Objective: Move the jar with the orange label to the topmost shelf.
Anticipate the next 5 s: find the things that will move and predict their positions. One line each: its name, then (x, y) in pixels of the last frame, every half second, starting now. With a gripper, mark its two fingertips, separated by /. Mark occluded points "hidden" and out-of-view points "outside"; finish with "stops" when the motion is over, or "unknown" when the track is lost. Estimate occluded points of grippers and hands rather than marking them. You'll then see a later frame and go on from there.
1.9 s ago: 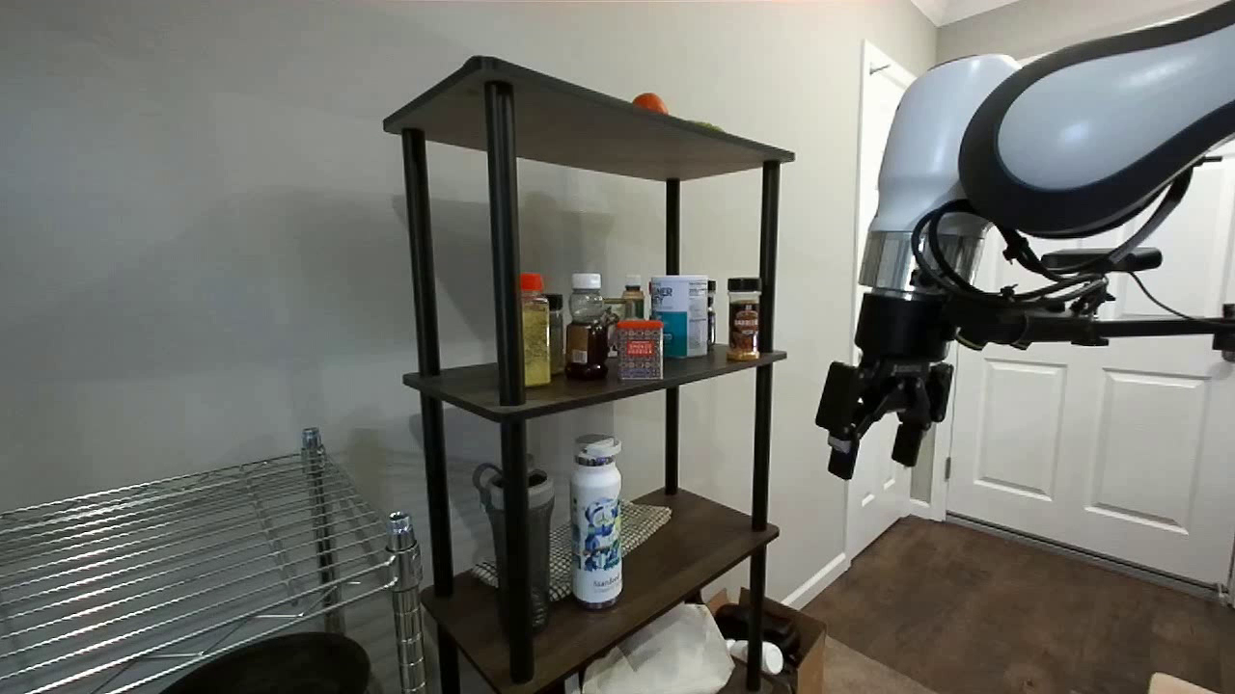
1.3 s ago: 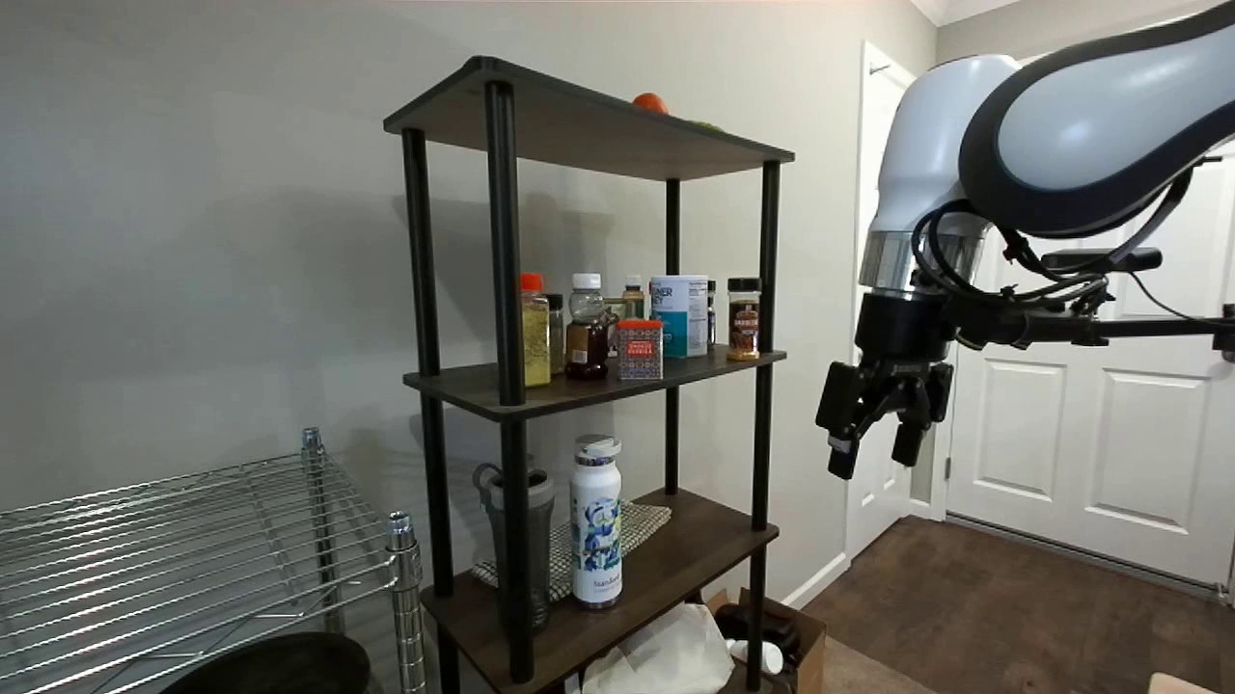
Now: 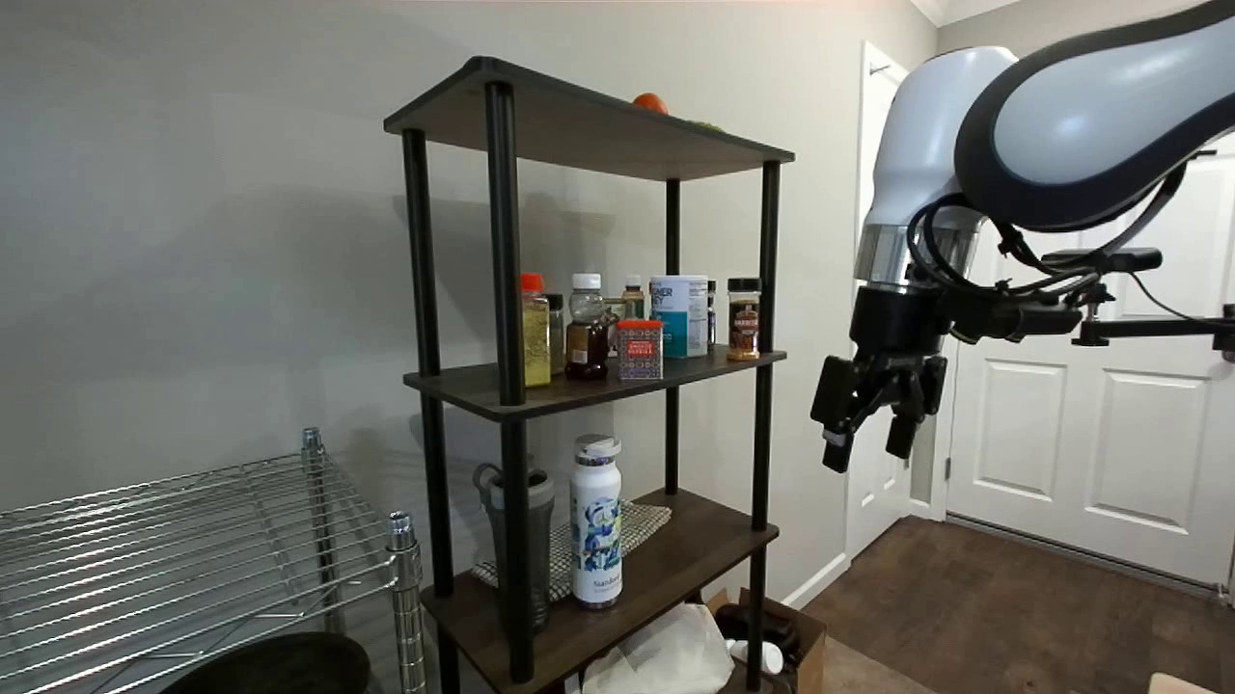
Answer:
gripper: (897, 456)/(838, 469) (887, 429)/(829, 445) (877, 398)/(822, 414) (826, 374)/(777, 389) (775, 373)/(727, 380) (736, 367)/(691, 374) (734, 364)/(689, 371) (730, 353)/(685, 361) (688, 351)/(643, 354) (646, 350)/(601, 351) (652, 350)/(609, 353)

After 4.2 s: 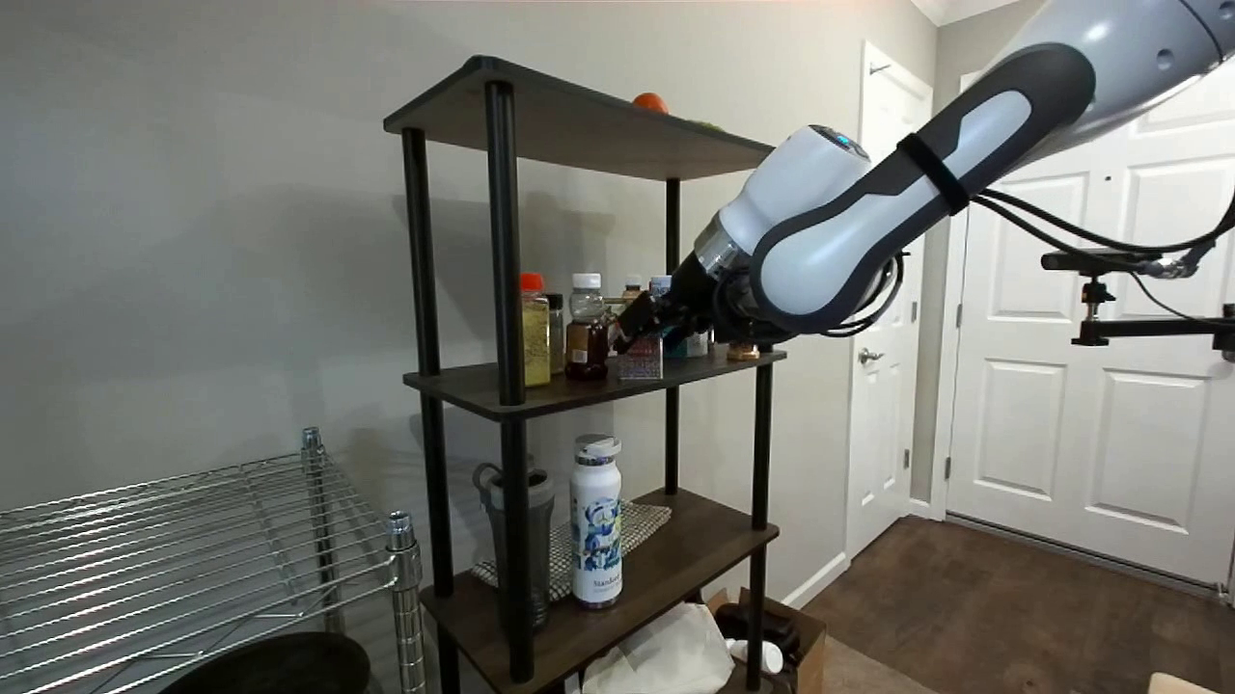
gripper: (665, 348)/(621, 350) (643, 352)/(598, 353) (672, 340)/(630, 345) (685, 326)/(641, 329) (671, 336)/(626, 338) (675, 335)/(630, 337) (677, 324)/(630, 327) (672, 335)/(623, 340) (677, 336)/(625, 345) (684, 329)/(630, 336) (671, 333)/(616, 336)

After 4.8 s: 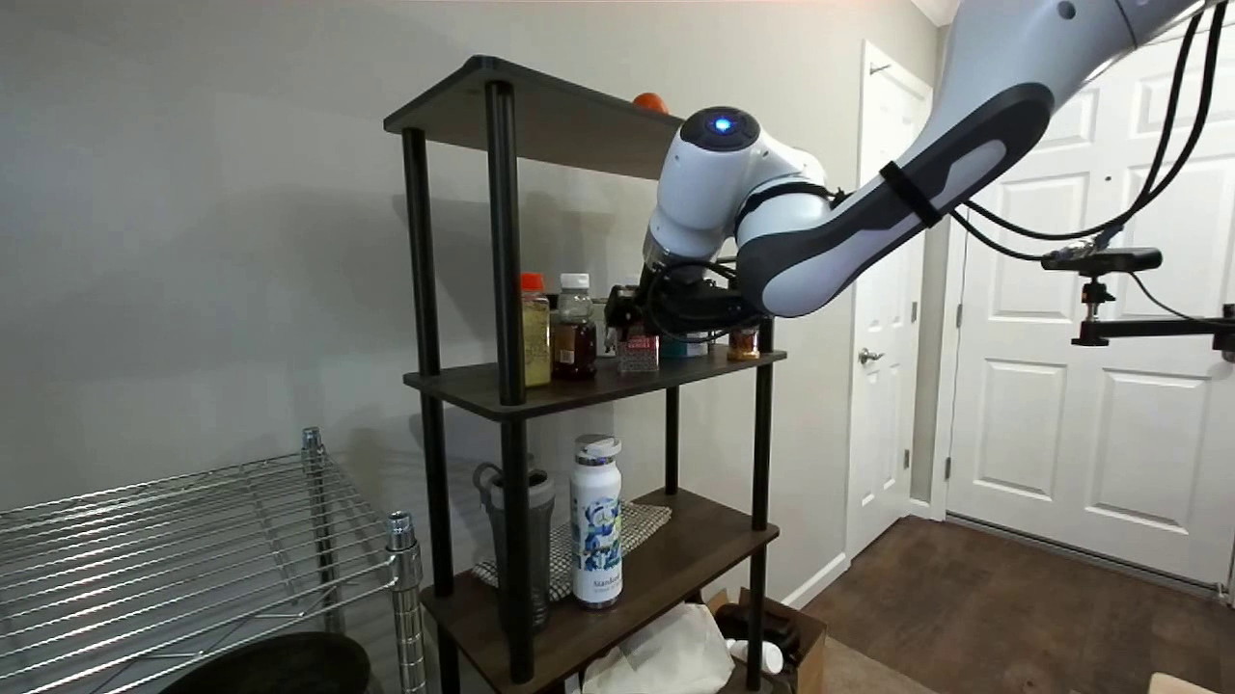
spice tin with orange label and lid: (637, 345) (636, 344) (636, 344) (635, 343) (643, 334) (661, 329) (683, 335) (703, 338) (714, 320) (722, 275) (728, 221)
gripper: (679, 331)/(624, 335) (667, 332)/(612, 335) (659, 335)/(615, 338) (655, 335)/(615, 339) (662, 326)/(621, 329) (681, 319)/(638, 323) (703, 326)/(658, 330) (724, 334)/(678, 338) (733, 315)/(686, 317) (747, 274)/(701, 276) (749, 210)/(703, 213)

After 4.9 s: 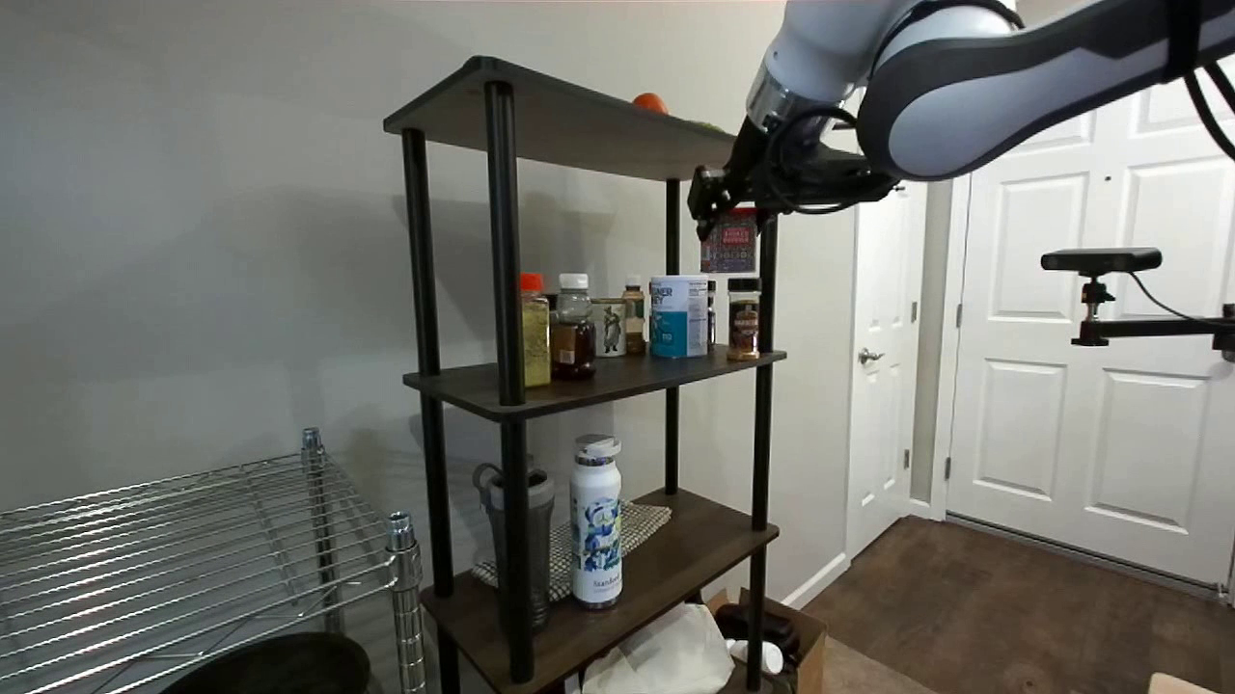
spice tin with orange label and lid: (728, 239) (730, 173) (732, 108) (729, 41) (712, 29) (663, 79) (655, 85) stops
gripper: (750, 233)/(704, 236) (752, 160)/(705, 164) (758, 107)/(709, 112) (755, 31)/(705, 32) (737, 20)/(688, 18) (686, 79)/(640, 76) (669, 91)/(625, 88) (678, 100)/(620, 96) (680, 83)/(621, 77) (673, 54)/(608, 45) (691, 103)/(621, 100)

